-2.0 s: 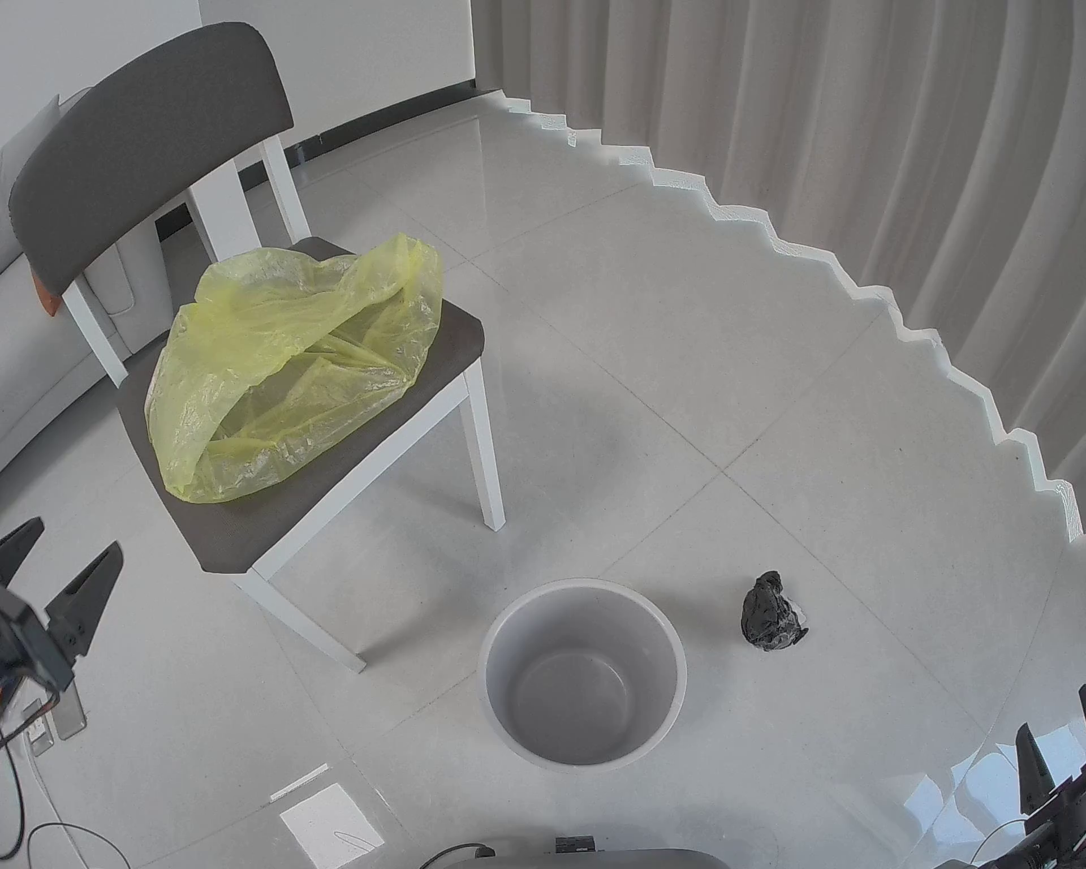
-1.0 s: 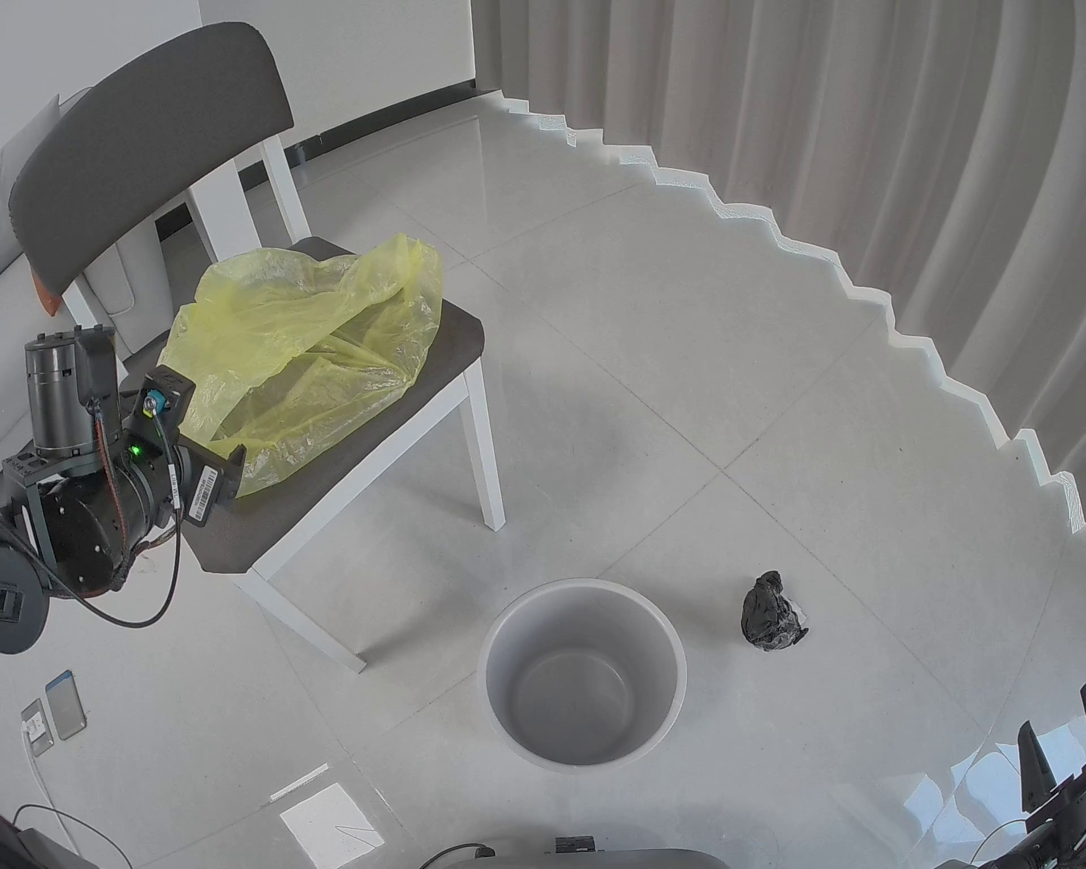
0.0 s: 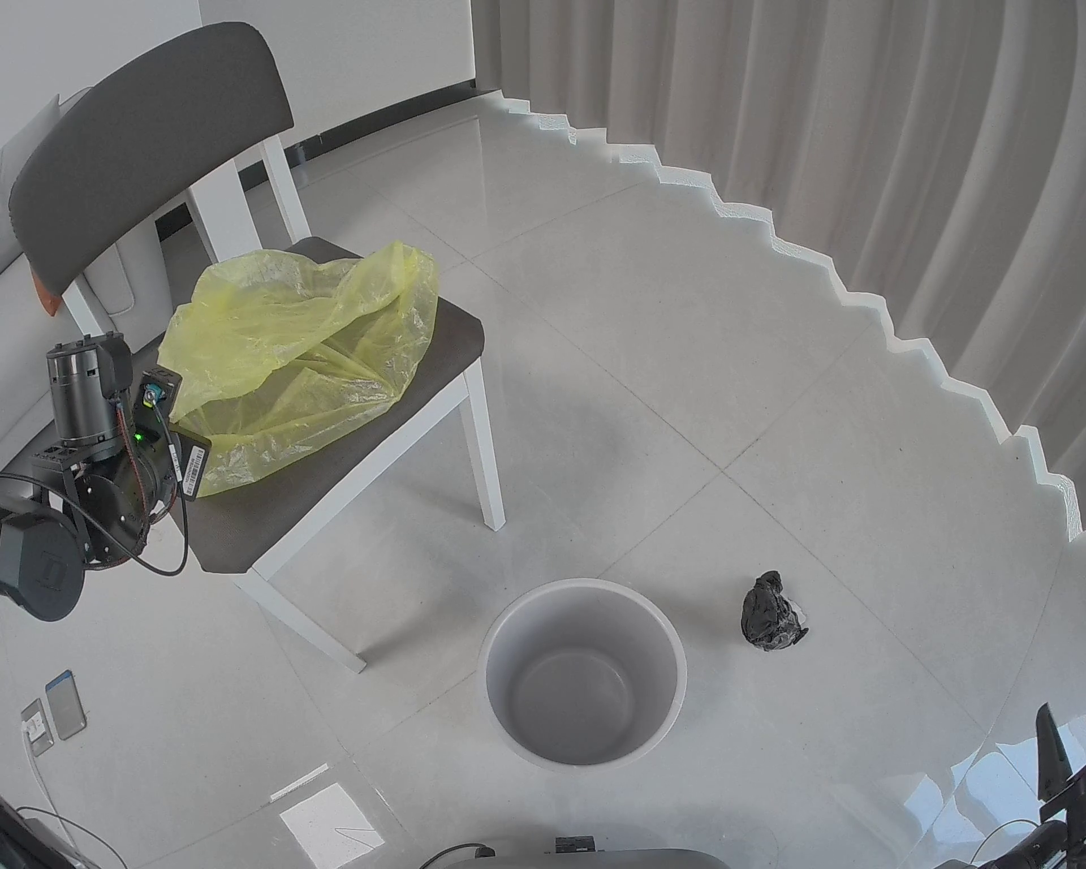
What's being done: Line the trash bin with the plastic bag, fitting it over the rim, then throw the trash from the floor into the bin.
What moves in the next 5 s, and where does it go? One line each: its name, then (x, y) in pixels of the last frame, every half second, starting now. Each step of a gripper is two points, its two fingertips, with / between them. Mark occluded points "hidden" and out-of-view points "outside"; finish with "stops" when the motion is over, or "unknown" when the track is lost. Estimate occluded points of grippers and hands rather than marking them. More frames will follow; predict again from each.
yellow plastic bag: (290, 363) (340, 330) (480, 303) (599, 382) (583, 406) (582, 397) (593, 393) (604, 393) (593, 385) (594, 413) (611, 492)
robot's left gripper: (167, 419)/(176, 423) (257, 303)/(262, 305) (385, 214)/(390, 221) (421, 358)/(424, 369) (426, 313)/(429, 324) (441, 251)/(444, 263) (451, 246)/(455, 259) (466, 233)/(470, 246) (457, 229)/(461, 242) (449, 233)/(457, 239) (428, 469)/(435, 472)
robot's right gripper: (1047, 705)/outside outside (1071, 378)/outside (994, 321)/(1038, 323) (921, 373)/(966, 375) (855, 412)/(902, 411) (856, 421)/(902, 415) (804, 399)/(856, 396) (798, 424)/(807, 423) (803, 420)/(805, 420) (807, 430)/(810, 430)

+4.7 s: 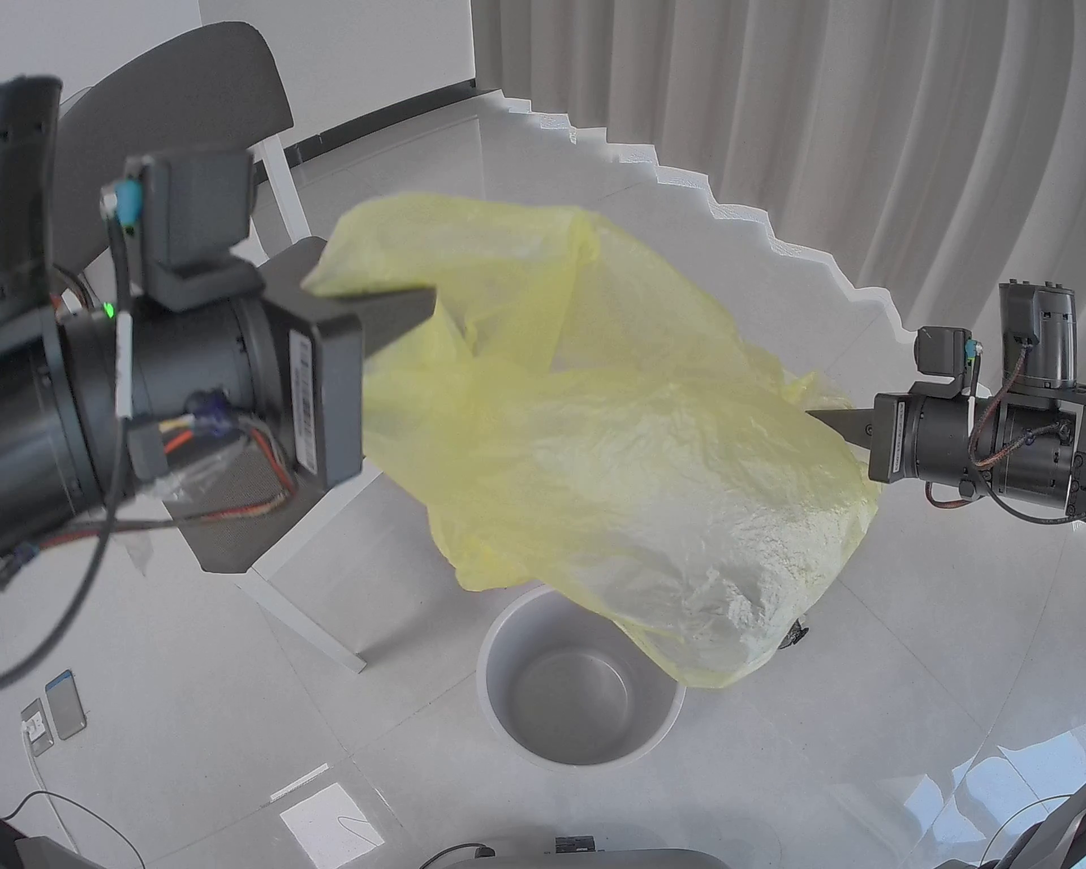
yellow plastic bag: (597, 431) (620, 533) (637, 620) (621, 648) (596, 662) (582, 673) (580, 682) (583, 680) (582, 677) (572, 675) (572, 675)
robot's left gripper: (425, 315)/(432, 318) (450, 533)/(456, 536) (497, 606)/(503, 608) (486, 666)/(491, 668) (470, 677)/(474, 679) (465, 687)/(469, 689) (467, 698)/(471, 699) (478, 677)/(482, 679) (455, 671)/(490, 688) (398, 663)/(480, 692) (393, 644)/(478, 673)
robot's right gripper: (809, 417)/(812, 417) (790, 470)/(794, 469) (762, 517)/(765, 516) (728, 563)/(731, 562) (692, 595)/(695, 594) (676, 623)/(679, 622) (674, 628)/(677, 627) (662, 628)/(722, 608) (647, 619)/(709, 587) (596, 627)/(658, 578) (579, 615)/(635, 564)

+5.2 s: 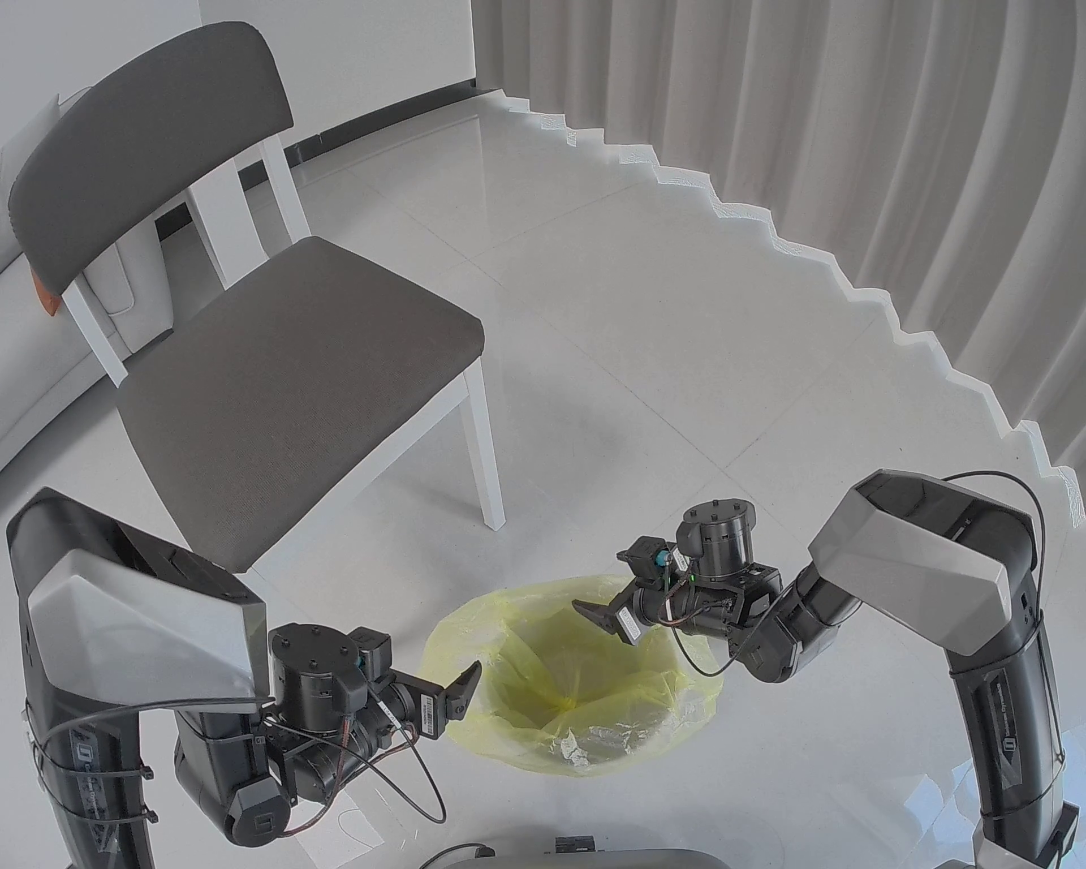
robot's left gripper: (391, 642)/(477, 671) (392, 647)/(479, 675) (389, 654)/(476, 680) (386, 653)/(473, 679) (387, 643)/(472, 665) (399, 613)/(476, 635) (404, 620)/(476, 640) (387, 621)/(461, 642) (371, 625)/(446, 647) (378, 615)/(453, 636) (398, 607)/(469, 627)
robot's right gripper: (576, 600)/(618, 558) (586, 559)/(588, 557) (578, 539)/(581, 536) (560, 563)/(591, 532) (597, 559)/(656, 511) (754, 552)/(813, 522) (767, 580)/(825, 547) (742, 622)/(797, 586) (692, 666)/(744, 628) (694, 678)/(746, 641) (694, 679)/(745, 644)

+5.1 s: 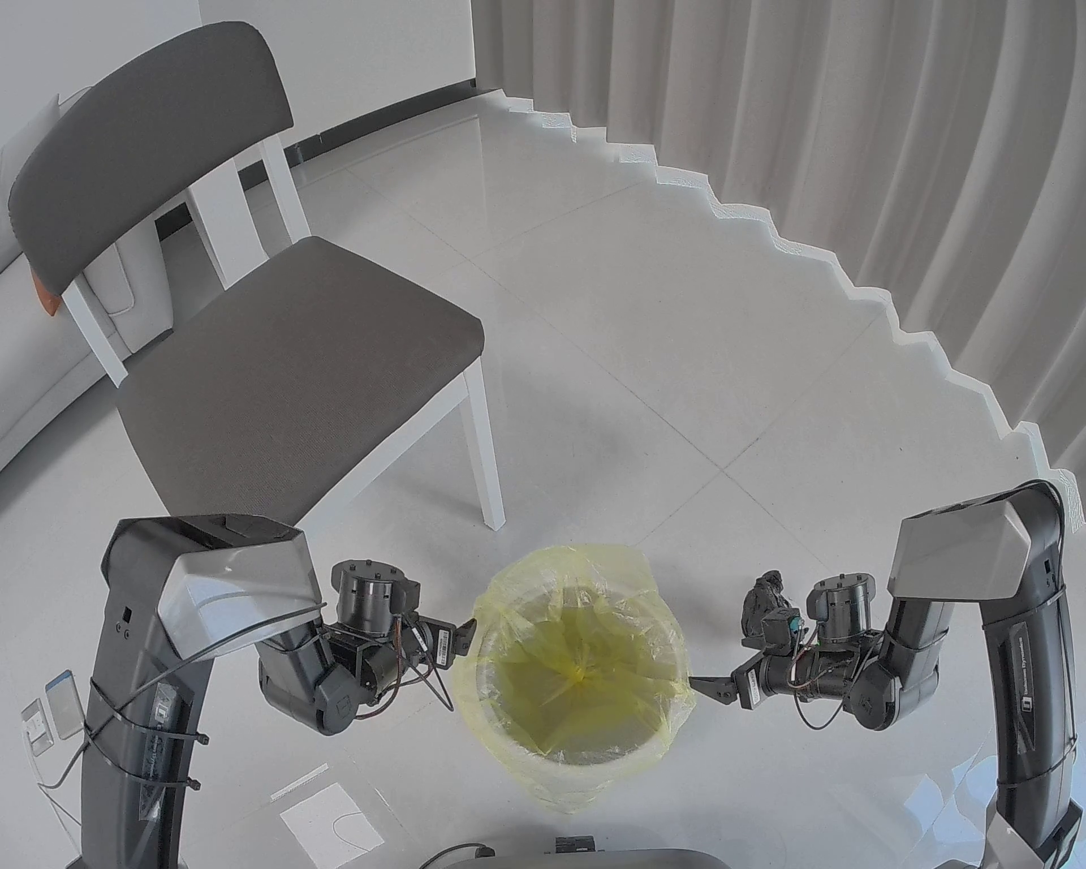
robot's left gripper: (403, 606)/(473, 626) (405, 611)/(474, 633) (358, 608)/(428, 628) (331, 601)/(404, 621) (319, 614)/(394, 635) (317, 619)/(393, 642) (318, 624)/(394, 647) (318, 625)/(394, 648) (320, 624)/(396, 648) (325, 624)/(401, 647) (331, 612)/(406, 634)
robot's right gripper: (692, 677)/(743, 643) (687, 671)/(737, 636) (710, 627)/(761, 594) (652, 542)/(708, 514) (625, 567)/(679, 540) (625, 599)/(678, 573) (624, 587)/(677, 558) (643, 559)/(696, 533) (647, 568)/(699, 542) (656, 584)/(706, 558) (735, 562)/(787, 539)

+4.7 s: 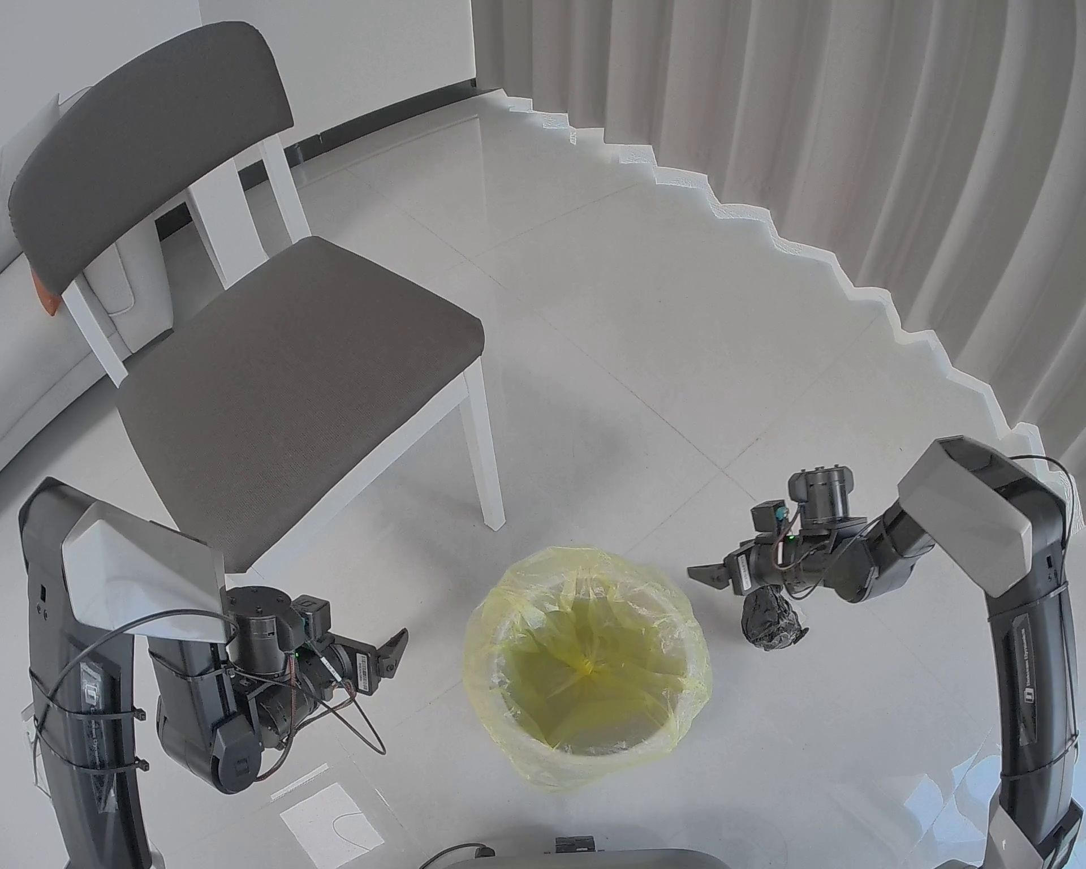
crumpled black and white trash: (774, 613) (774, 613) (774, 613) (774, 614) (776, 620) (792, 606) (747, 580) (676, 575) (625, 618) (598, 661) (587, 701)
robot's left gripper: (329, 616)/(405, 639) (330, 616)/(405, 639) (334, 615)/(410, 639) (338, 618)/(414, 643) (341, 626)/(417, 652) (342, 632)/(418, 658) (343, 629)/(421, 655) (339, 631)/(417, 656) (327, 614)/(409, 637) (294, 603)/(379, 620) (292, 601)/(378, 618)
robot's right gripper: (692, 570)/(742, 546) (744, 570)/(795, 547) (740, 602)/(791, 579) (761, 595)/(767, 592) (776, 601)/(779, 600) (803, 585)/(806, 584) (794, 540)/(797, 538) (709, 537)/(712, 533) (644, 588)/(646, 584) (598, 644)/(601, 640) (600, 710)/(602, 707)

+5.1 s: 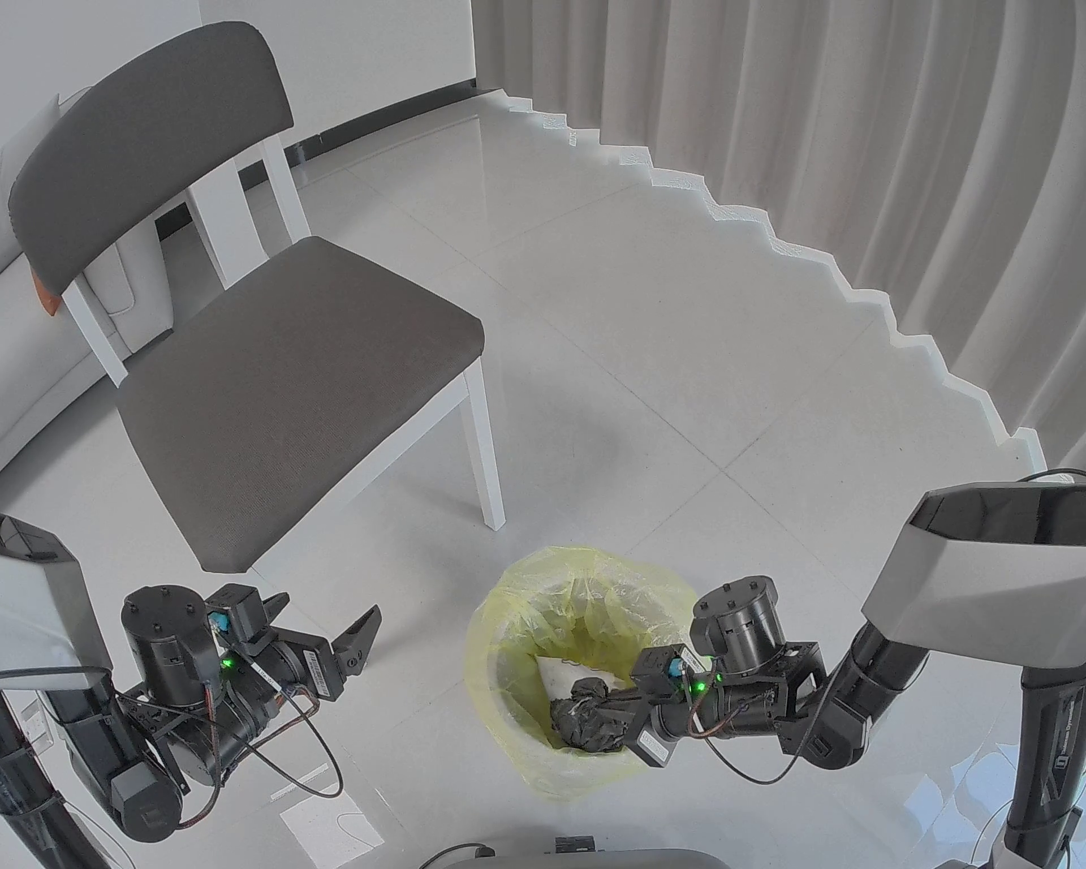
crumpled black and white trash: (585, 706) (596, 679) (590, 687) (591, 692) stops
robot's left gripper: (291, 601)/(378, 617) (289, 600)/(377, 616) (297, 608)/(385, 622) (302, 611)/(390, 626) (310, 618)/(401, 634) (258, 556)/(352, 569) (133, 526)/(225, 547) (16, 571)/(85, 594) outside/(34, 658) outside/(32, 677) (47, 723)/(119, 756)
robot's right gripper: (599, 705)/(602, 701) (601, 662)/(603, 659) (593, 676)/(595, 672) (569, 707)/(613, 644) (583, 689)/(633, 620) (698, 482)/(783, 439) (979, 406)/(1040, 397) outside (1066, 692)/outside (1047, 705)/outside (1049, 703)/outside

